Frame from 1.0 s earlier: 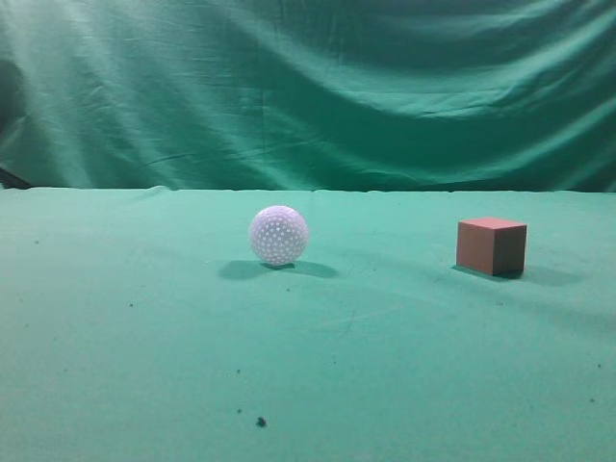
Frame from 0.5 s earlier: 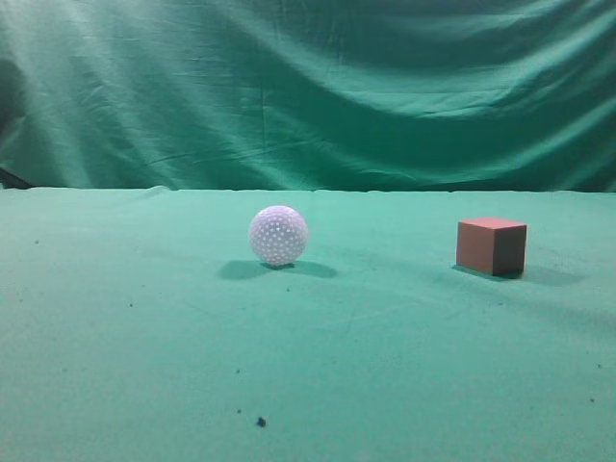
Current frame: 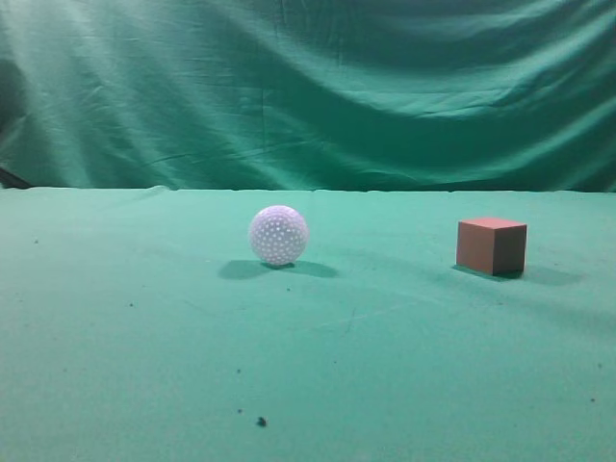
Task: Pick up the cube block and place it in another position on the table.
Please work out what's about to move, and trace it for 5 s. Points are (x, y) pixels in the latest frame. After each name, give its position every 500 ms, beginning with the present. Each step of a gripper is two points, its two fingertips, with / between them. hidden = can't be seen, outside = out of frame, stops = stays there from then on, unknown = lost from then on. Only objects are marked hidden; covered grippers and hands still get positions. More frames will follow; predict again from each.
red cube block: (492, 245) (492, 245) (492, 245) (492, 244) (489, 218) (487, 192) (484, 167) (472, 197) (460, 215) stops
black robot gripper: outside outside outside outside outside outside (474, 176)/(519, 165) (458, 205)/(501, 203) (446, 216)/(507, 210) (444, 209)/(532, 200) outside

